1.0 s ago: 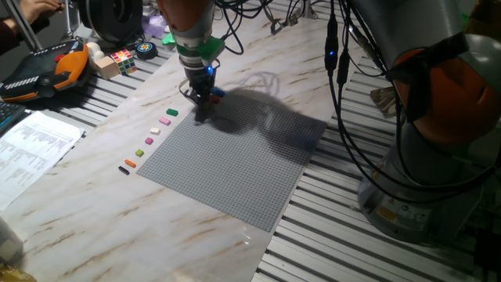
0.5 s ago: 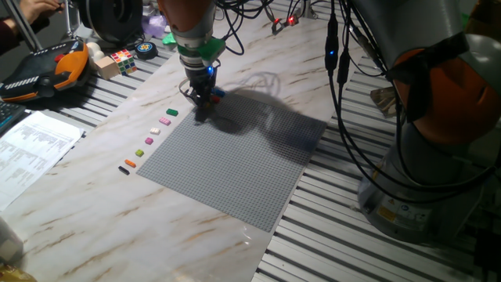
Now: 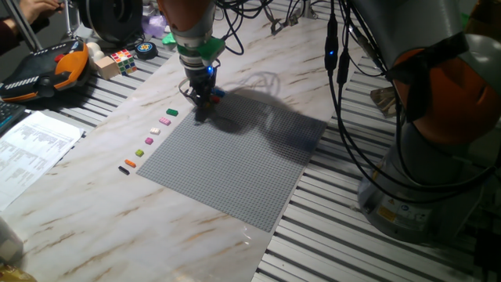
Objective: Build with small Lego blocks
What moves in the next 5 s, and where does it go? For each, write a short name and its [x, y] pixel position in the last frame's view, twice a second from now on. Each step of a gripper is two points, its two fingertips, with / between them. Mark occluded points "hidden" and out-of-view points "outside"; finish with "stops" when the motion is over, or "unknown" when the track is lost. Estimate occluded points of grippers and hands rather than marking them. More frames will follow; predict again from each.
gripper: [203, 109]/[208, 104] [203, 109]/[207, 104] [202, 109]/[207, 103] [201, 107]/[206, 101] [202, 104]/[203, 104] [203, 105]/[203, 105] [203, 106]/[203, 106] [203, 106]/[203, 106] [201, 99]/[201, 99] [196, 87]/[196, 87] [189, 81]/[189, 81]

